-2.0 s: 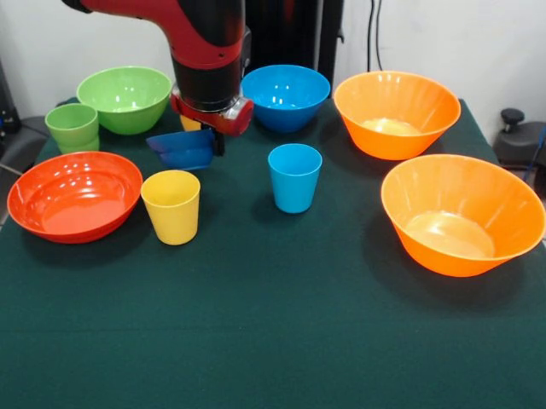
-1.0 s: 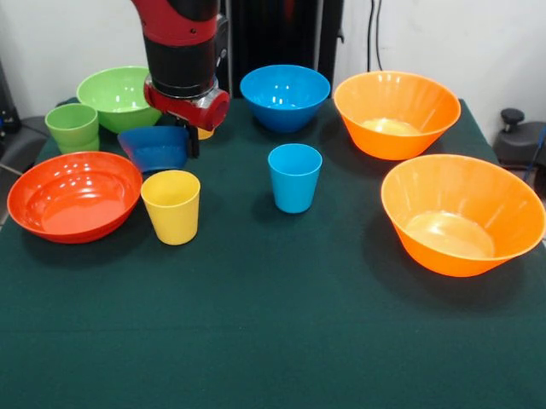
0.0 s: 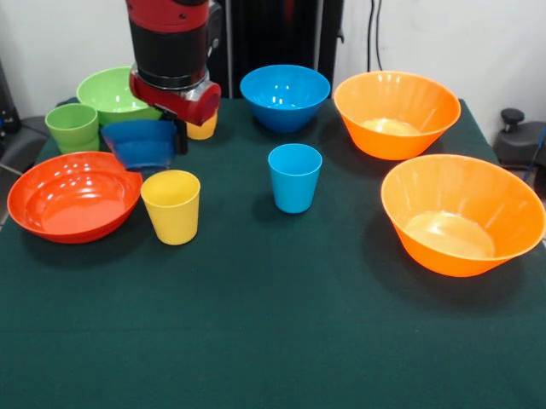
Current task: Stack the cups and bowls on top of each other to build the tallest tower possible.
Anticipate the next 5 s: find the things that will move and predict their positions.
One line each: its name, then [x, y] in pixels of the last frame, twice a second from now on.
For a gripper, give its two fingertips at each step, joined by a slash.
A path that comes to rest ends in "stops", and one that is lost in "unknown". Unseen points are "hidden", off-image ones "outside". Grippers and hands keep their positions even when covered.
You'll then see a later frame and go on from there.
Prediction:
small dark blue bowl: [141, 144] [133, 146] [142, 142] [146, 145] [165, 159] [200, 175] [226, 181] [226, 181] [198, 172] [183, 161] [195, 158]
robot gripper: [182, 154]/[175, 153] [176, 157]/[169, 155] [187, 154]/[180, 153] [193, 157]/[186, 155] [212, 171]/[205, 169] [244, 183]/[237, 181] [269, 189]/[262, 187] [268, 188]/[261, 187] [241, 182]/[234, 180] [228, 172]/[221, 170] [241, 170]/[234, 169]

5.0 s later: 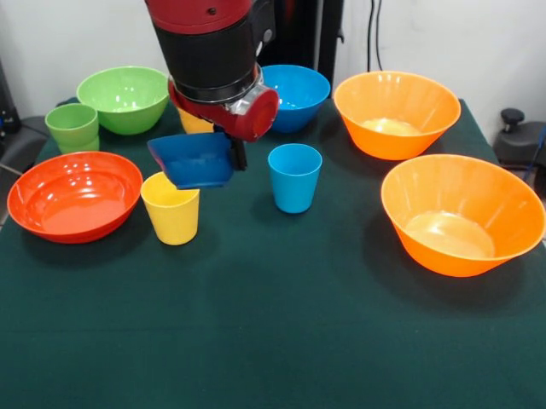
small dark blue bowl: [195, 158] [212, 158] [211, 156] [206, 167] [208, 172] [222, 172] [232, 165] [233, 153] [234, 151] [249, 151] [270, 156]
robot gripper: [241, 170]/[234, 169] [258, 170]/[252, 169] [257, 169]/[250, 167] [252, 180]/[245, 178] [251, 185]/[245, 183] [265, 185]/[258, 182] [274, 178]/[267, 175] [275, 165]/[268, 164] [277, 164]/[270, 162] [290, 167]/[283, 164] [310, 171]/[303, 169]

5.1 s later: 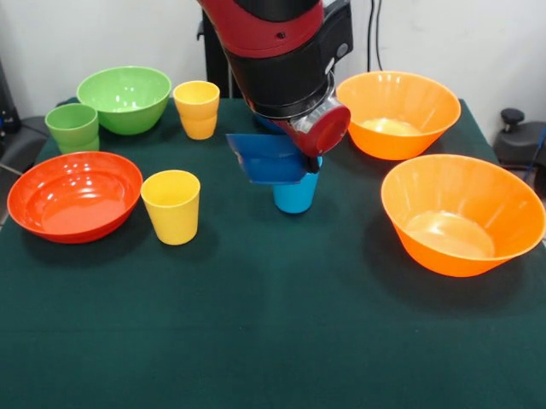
small dark blue bowl: [274, 158] [276, 158] [283, 156] [282, 147] [282, 128] [291, 121] [297, 123] [301, 129] [302, 144] [305, 158] [316, 152]
robot gripper: [314, 172]/[307, 170] [316, 172]/[309, 170] [323, 171]/[316, 168] [322, 163]/[315, 160] [318, 145]/[312, 142] [328, 139]/[322, 136] [332, 141]/[326, 138] [332, 150]/[327, 146] [330, 169]/[326, 165] [334, 182]/[329, 178] [344, 177]/[339, 173]

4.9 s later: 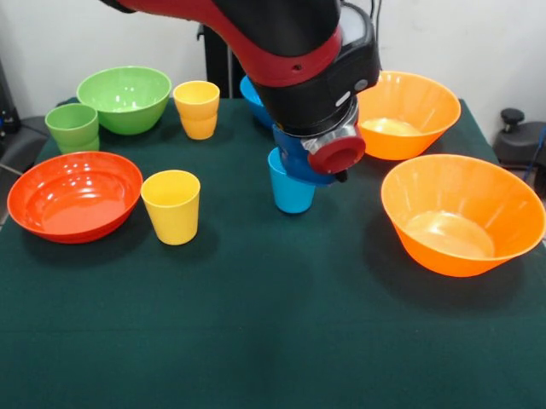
small dark blue bowl: [315, 156] [322, 135] [325, 129] [326, 127] [327, 123] [327, 119] [326, 118] [324, 118] [318, 125] [312, 130] [309, 130]
robot gripper: [342, 181]/[338, 177] [350, 160]/[346, 156] [352, 151]/[348, 147] [352, 149]/[348, 145] [352, 146]/[347, 142] [350, 142]/[346, 138] [349, 141]/[345, 136] [347, 141]/[343, 137] [340, 148]/[337, 144] [333, 154]/[329, 149] [329, 154]/[326, 150]

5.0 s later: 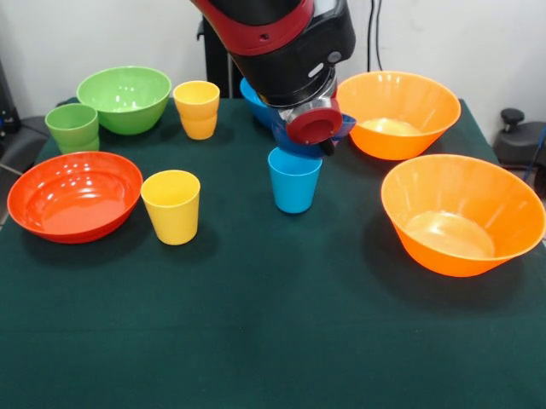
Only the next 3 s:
small dark blue bowl: [309, 130] [309, 132] [300, 144] [293, 158] [288, 158] [265, 164] [221, 178]
robot gripper: [329, 154]/[326, 150] [329, 156]/[326, 152] [320, 169]/[317, 164] [308, 182]/[306, 177] [303, 182]/[301, 177] [277, 189]/[277, 184] [229, 204]/[230, 199]

